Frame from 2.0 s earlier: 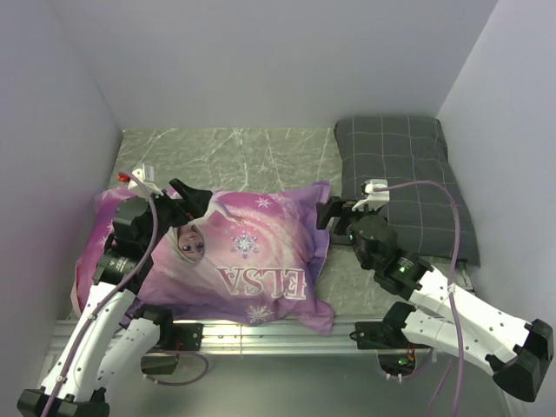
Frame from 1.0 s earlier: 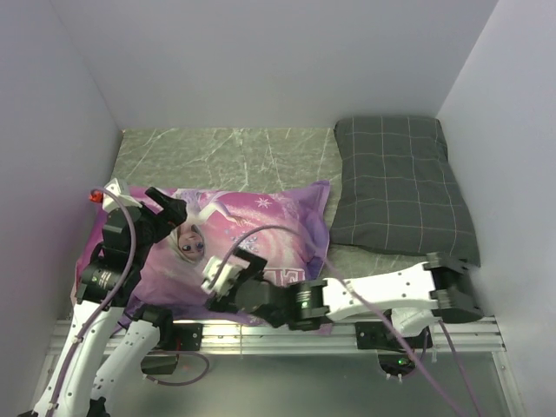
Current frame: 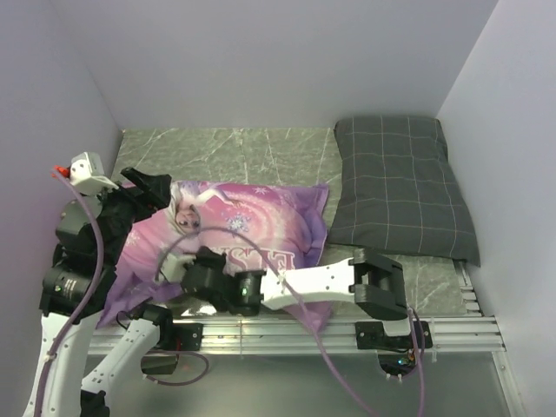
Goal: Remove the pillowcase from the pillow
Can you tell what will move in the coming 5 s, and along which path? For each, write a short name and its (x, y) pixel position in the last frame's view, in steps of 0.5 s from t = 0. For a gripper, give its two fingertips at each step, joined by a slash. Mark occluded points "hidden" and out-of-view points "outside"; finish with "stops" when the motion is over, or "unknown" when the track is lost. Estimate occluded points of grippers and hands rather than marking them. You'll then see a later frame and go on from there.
pink and purple pillowcase: (211, 247) (207, 218) (219, 199) (223, 189) (230, 169) (235, 169) (236, 170) (240, 174) (235, 179) stops
robot's left gripper: (141, 186)/(168, 175) (134, 168)/(162, 161) (183, 209)/(205, 200) (219, 216)/(240, 213) (242, 219)/(268, 220) (251, 203)/(277, 206) (270, 191)/(293, 195) (249, 182)/(254, 182) (223, 192)/(224, 192) (232, 194)/(233, 193) (222, 189)/(223, 188)
robot's right gripper: (202, 247)/(202, 247) (225, 165)/(225, 165) (230, 158)/(237, 157) (243, 134)/(264, 132) (279, 143)/(303, 142) (293, 197)/(313, 195) (308, 201)/(308, 201) (320, 207)/(320, 207) (324, 221)/(326, 221) (279, 201)/(303, 197) (325, 217)/(325, 217)

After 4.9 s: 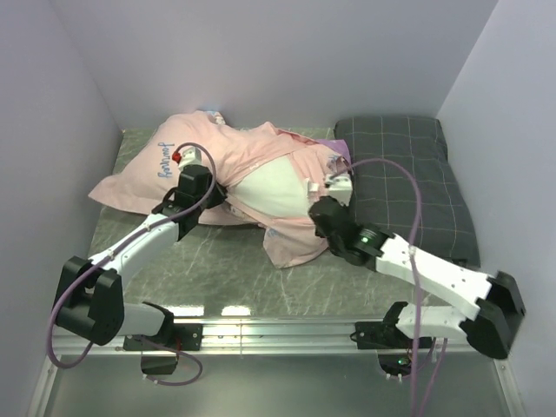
pink and purple pillowcase: (233, 178) (237, 179) (239, 179) (239, 179) (239, 179) (239, 179) (238, 176) (235, 180) (230, 192) (233, 193) (223, 193)
white pillow: (247, 177) (248, 179) (248, 180) (248, 180) (248, 180) (248, 180) (247, 173) (243, 180) (239, 188) (241, 190) (243, 193)
robot's left gripper: (223, 189)/(223, 189) (219, 192)/(223, 190) (229, 188)/(249, 185) (242, 185)/(266, 186) (268, 215)/(297, 218) (285, 209)/(285, 209) (273, 187)/(273, 187) (257, 204)/(257, 204) (257, 212)/(257, 212) (259, 215)/(259, 215) (250, 209)/(250, 209)
robot's right gripper: (324, 216)/(324, 216) (308, 236)/(308, 236) (302, 231)/(302, 231) (302, 231)/(302, 231) (303, 231)/(303, 231) (304, 231)/(304, 231) (305, 232)/(305, 232) (300, 215)/(300, 215) (299, 214)/(314, 213) (291, 206)/(299, 205) (338, 178)/(338, 178)

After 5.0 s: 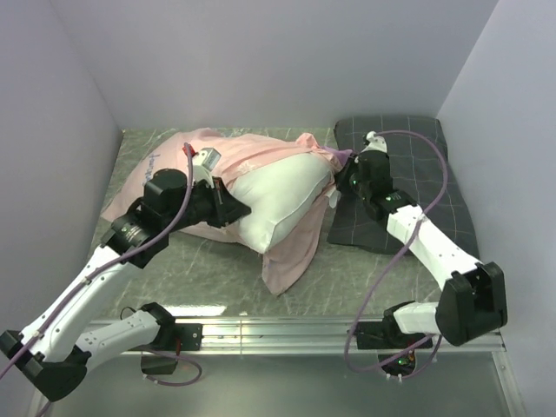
pink and purple pillowcase: (222, 193) (217, 196) (202, 201) (207, 193) (208, 191) (210, 189) (210, 189) (206, 187) (204, 187) (223, 191) (214, 204)
white pillow: (243, 193) (245, 195) (240, 180) (236, 180) (235, 182) (236, 181) (236, 180) (236, 179) (237, 178) (254, 176) (251, 190)
robot's left gripper: (249, 208)/(249, 208) (242, 213)/(242, 213) (258, 159)/(258, 159) (281, 166)/(282, 166) (265, 169)/(285, 167) (235, 190)/(260, 187) (241, 196)/(242, 196) (228, 190)/(228, 190) (218, 182)/(218, 182) (171, 141)/(171, 141) (204, 151)/(223, 149)
robot's right gripper: (337, 177)/(337, 177) (318, 178)/(318, 178) (285, 212)/(294, 214) (301, 208)/(317, 207) (293, 191)/(320, 188) (296, 187)/(323, 183) (304, 184)/(332, 181) (301, 185)/(329, 181) (304, 182)/(304, 182) (324, 162)/(324, 162) (305, 182)/(305, 182)

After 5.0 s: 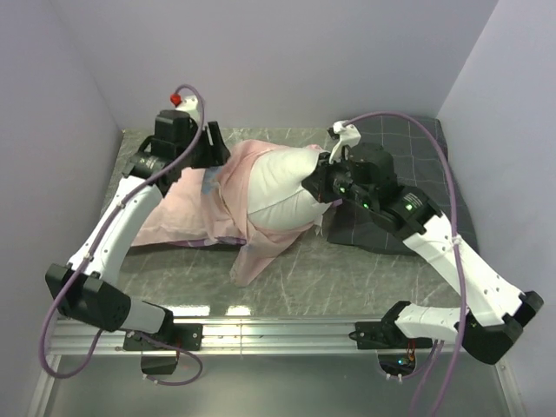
pink and purple pillowcase: (214, 205) (210, 202) (207, 202) (192, 196) (209, 239) (216, 235) (213, 228) (217, 223) (211, 214) (196, 209) (197, 205)
white pillow: (250, 191) (248, 189) (248, 189) (254, 200) (254, 226) (254, 226) (255, 223) (257, 218) (252, 211) (249, 209) (250, 205)
robot's left gripper: (207, 154)/(227, 152) (193, 201)/(215, 200) (214, 231)/(229, 230) (182, 172)/(182, 172) (237, 171)/(245, 171) (212, 148)/(237, 147) (233, 221)/(254, 222) (245, 222)/(246, 222) (235, 213)/(235, 213) (200, 186)/(200, 186) (210, 193)/(210, 193)
robot's right gripper: (304, 181)/(304, 181) (301, 181)/(302, 181) (303, 180)/(303, 180) (311, 172)/(311, 172) (315, 192)/(315, 192) (310, 183)/(320, 184) (314, 165)/(337, 167) (314, 204)/(336, 206) (307, 204)/(307, 204) (316, 173)/(323, 174) (286, 227)/(305, 225)

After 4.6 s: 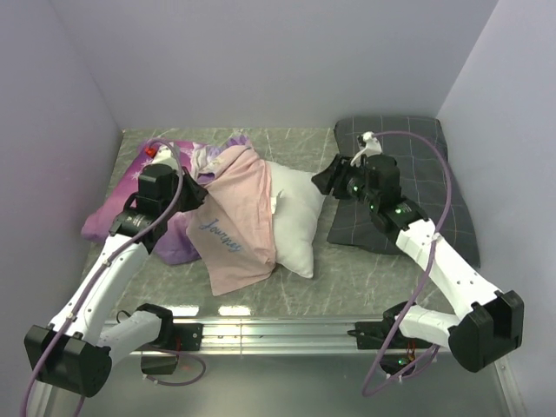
pink and purple pillowcase: (195, 207) (197, 205) (205, 204) (233, 205) (235, 205) (235, 205) (238, 206) (239, 207) (238, 203) (230, 195) (211, 190)
white pillow: (248, 209) (250, 204) (261, 196) (301, 181) (304, 189) (304, 189) (309, 193) (310, 195) (310, 192) (305, 189) (290, 192)
robot's left gripper: (206, 191)/(206, 191) (210, 193)/(210, 193) (195, 179)/(195, 179) (189, 177)/(191, 176) (191, 195)/(209, 188) (206, 231)/(221, 224) (215, 233)/(227, 228) (215, 240)/(232, 234) (224, 239)/(224, 239) (167, 193)/(167, 193) (146, 198)/(146, 198)
robot's right gripper: (312, 179)/(326, 180) (282, 226)/(300, 224) (298, 187)/(298, 187) (357, 173)/(357, 173) (357, 183)/(357, 183) (353, 181)/(359, 182) (326, 177)/(346, 177) (309, 192)/(333, 189) (318, 189)/(319, 189) (332, 169)/(332, 169) (323, 171)/(323, 171)

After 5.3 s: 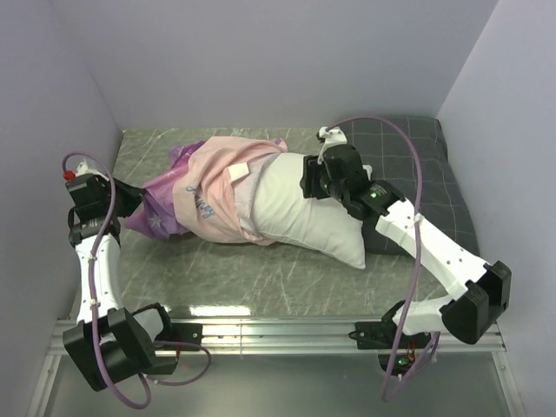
pink and purple pillowcase: (207, 190) (206, 189) (205, 187) (207, 183) (212, 184) (216, 186) (217, 185) (217, 183) (199, 164) (191, 151) (198, 185)
white pillow: (281, 199) (283, 197) (284, 194) (285, 188) (285, 180) (284, 172) (285, 171) (287, 172) (277, 175) (290, 174) (279, 194)
robot's left gripper: (144, 192)/(145, 191) (155, 191)/(157, 190) (161, 194)/(170, 186) (161, 168)/(180, 160) (175, 172)/(195, 167) (202, 174)/(222, 172) (220, 209)/(241, 205) (215, 214)/(233, 206) (174, 192)/(174, 192) (123, 182)/(123, 182) (150, 196)/(150, 196)
robot's right gripper: (301, 183)/(316, 180) (267, 219)/(289, 203) (274, 221)/(274, 221) (274, 183)/(274, 183) (281, 145)/(281, 145) (263, 139)/(263, 139) (263, 138)/(263, 138) (268, 142)/(268, 142) (273, 139)/(273, 139) (297, 138)/(297, 138) (302, 152)/(315, 153)

